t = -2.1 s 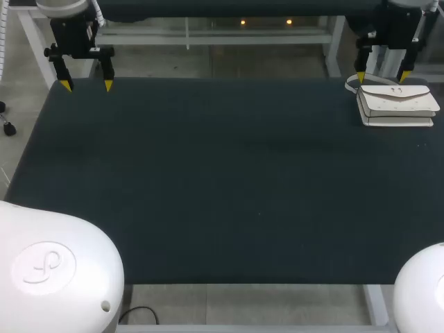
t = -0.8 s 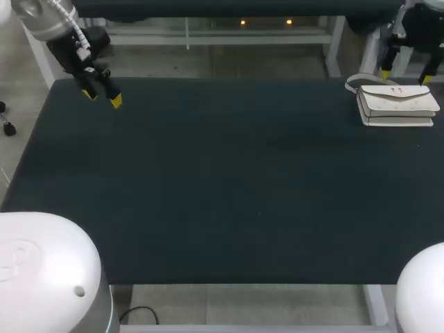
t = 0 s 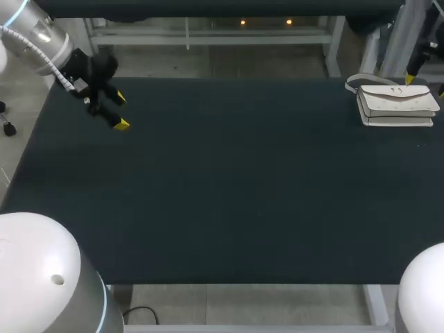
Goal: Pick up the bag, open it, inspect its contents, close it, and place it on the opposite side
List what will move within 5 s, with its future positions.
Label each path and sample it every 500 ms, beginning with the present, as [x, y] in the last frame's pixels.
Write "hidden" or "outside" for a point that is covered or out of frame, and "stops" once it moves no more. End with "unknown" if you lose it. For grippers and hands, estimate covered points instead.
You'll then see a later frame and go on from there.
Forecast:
white handbag: [396, 104] [396, 104] [396, 104] [396, 104] [396, 104] [396, 104] [396, 104] [395, 103] [384, 105] [370, 105] [365, 105]
robot's left gripper: [122, 112] [128, 114] [137, 118] [141, 119] stops
robot's right gripper: [427, 87] [437, 92] [441, 96] outside outside outside [440, 103] [434, 103] [425, 104] [405, 104] [404, 104]

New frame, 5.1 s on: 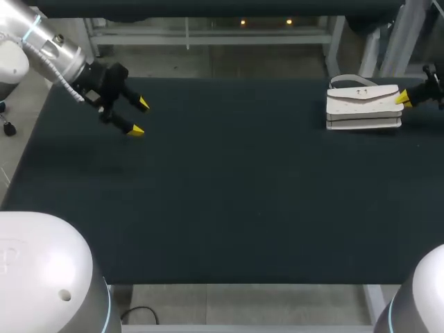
white handbag: [364, 105] [323, 117] [294, 128] [281, 133] [268, 136] [248, 138] [229, 141] [218, 141] stops
robot's right gripper: [401, 103] [358, 115] [330, 121] [317, 131] [316, 132] [286, 138] [266, 140] [254, 141] [253, 141] [265, 130] [259, 122]

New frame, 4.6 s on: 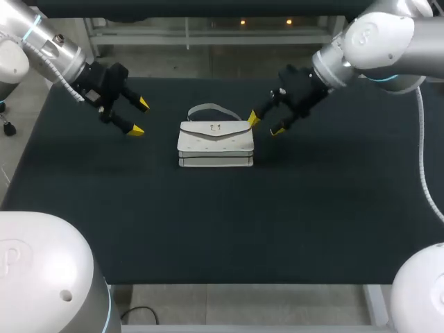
robot's left gripper: [141, 118] [141, 118] [141, 118] [150, 108] [152, 108] [172, 114] [182, 115] [187, 113] [189, 113] [188, 113] [192, 121]
robot's right gripper: [265, 127] [256, 122] [251, 123] [232, 129] [232, 141] [239, 147] [238, 147] [241, 147] [239, 147] [238, 147] [235, 151]

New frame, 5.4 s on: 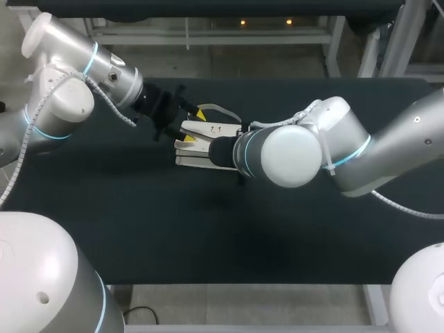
robot's left gripper: [197, 127] [200, 126] [199, 115] [197, 104] [194, 111] [194, 120] [198, 126] [198, 128] [196, 124] [196, 125] [199, 127]

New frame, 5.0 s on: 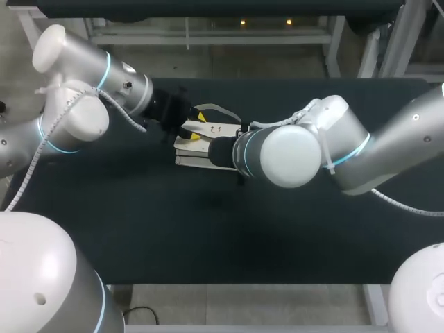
robot's left gripper: [199, 127] [199, 128] [201, 129] [201, 129] [201, 125] [199, 118] [195, 109] [197, 111] [196, 117] [200, 115] [203, 114]

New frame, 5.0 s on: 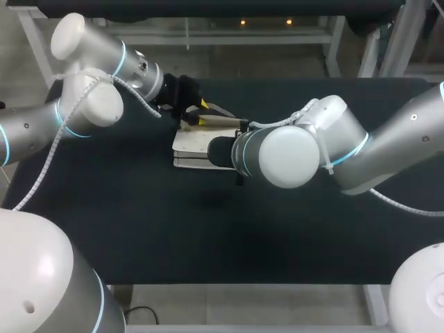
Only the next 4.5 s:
white handbag: [212, 139] [212, 139] [212, 138] [211, 133] [207, 123] [203, 119] [204, 114] [200, 112] [200, 114] [202, 116]
robot's left gripper: [203, 114] [204, 113] [204, 112] [202, 106] [198, 93] [192, 87] [193, 83] [187, 77] [186, 79] [188, 82]
robot's right gripper: [234, 151] [234, 151] [234, 151] [231, 146] [232, 136] [231, 130] [228, 123] [223, 102] [229, 99] [225, 99]

